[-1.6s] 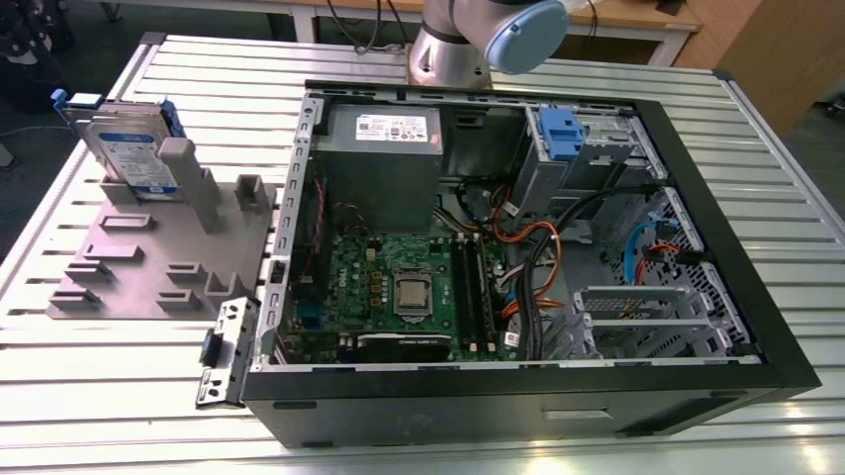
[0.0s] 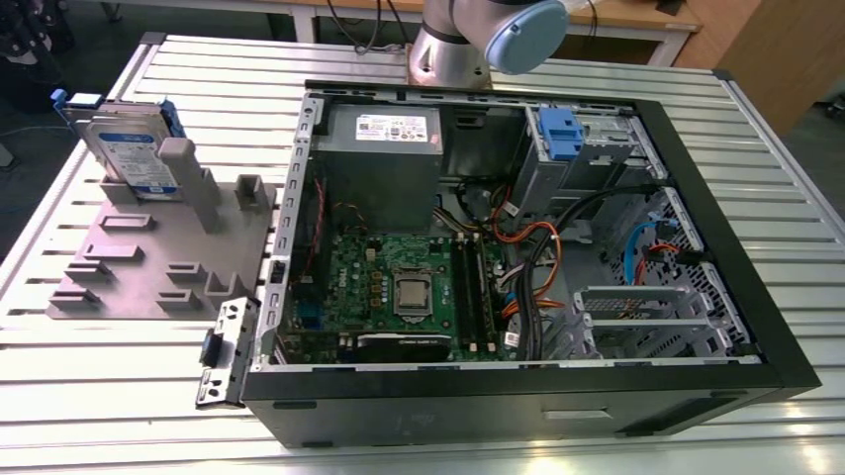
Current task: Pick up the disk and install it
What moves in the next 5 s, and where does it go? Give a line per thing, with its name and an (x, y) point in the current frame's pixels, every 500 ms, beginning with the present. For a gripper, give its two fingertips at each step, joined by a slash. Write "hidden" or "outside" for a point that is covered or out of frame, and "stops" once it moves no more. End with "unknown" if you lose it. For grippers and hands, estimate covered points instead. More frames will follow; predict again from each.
gripper: (53, 79)/(52, 80) (53, 79)/(52, 80) (52, 79)/(52, 80) (52, 79)/(52, 80) (53, 79)/(52, 80) (58, 74)/(47, 86) (62, 68)/(41, 91) stops

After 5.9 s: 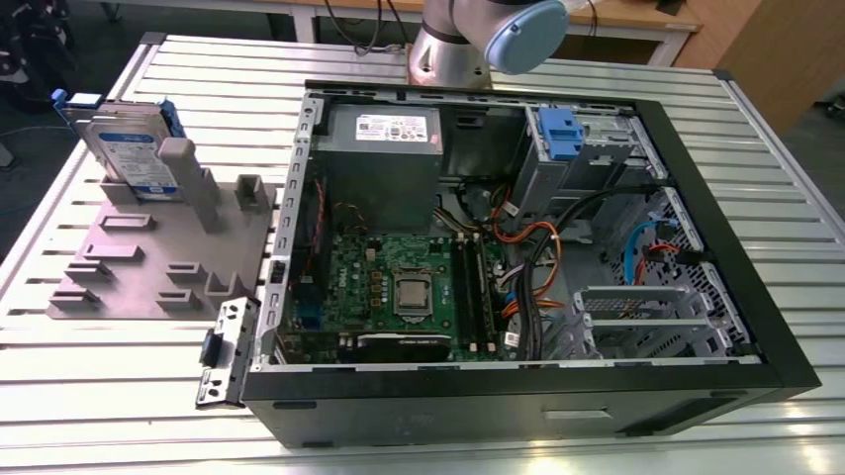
gripper: (67, 71)/(43, 97) (68, 72)/(43, 98) (69, 74)/(45, 100) (72, 78)/(49, 104) (75, 79)/(51, 105) (80, 74)/(58, 100) (85, 76)/(63, 101) (89, 77)/(68, 102) (91, 80)/(69, 106) (95, 85)/(71, 114) (98, 91)/(74, 121)

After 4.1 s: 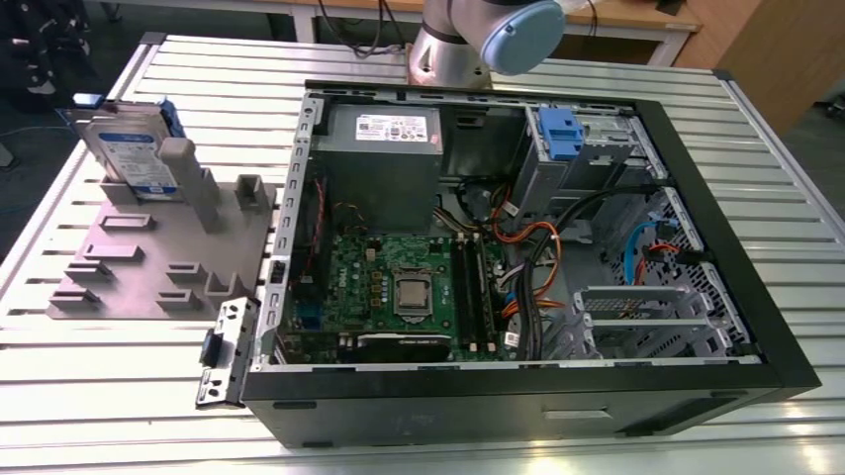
gripper: (91, 82)/(70, 107) (96, 86)/(71, 116) (99, 93)/(75, 122) (102, 99)/(79, 129) (105, 108)/(84, 135) (106, 113)/(88, 137) (107, 118)/(92, 138) stops

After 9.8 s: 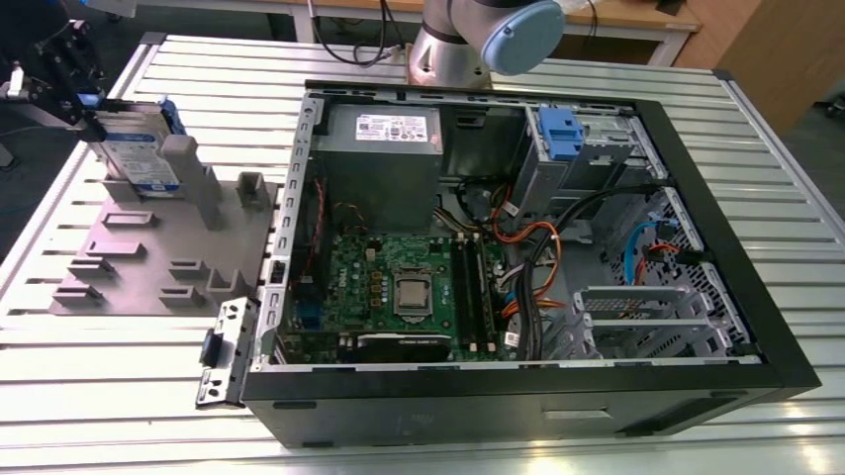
hard disk in blue caddy: (132, 145) (131, 143) (131, 142) (130, 140) (129, 139) (129, 138) (128, 138) (128, 136) (127, 133) stops
gripper: (106, 124)/(97, 140) (105, 122)/(95, 138) (103, 120)/(94, 135) (103, 119)/(93, 135) (102, 116)/(92, 132) (101, 116)/(91, 132) (101, 116)/(91, 132) (100, 114)/(90, 130) (98, 111)/(88, 127) stops

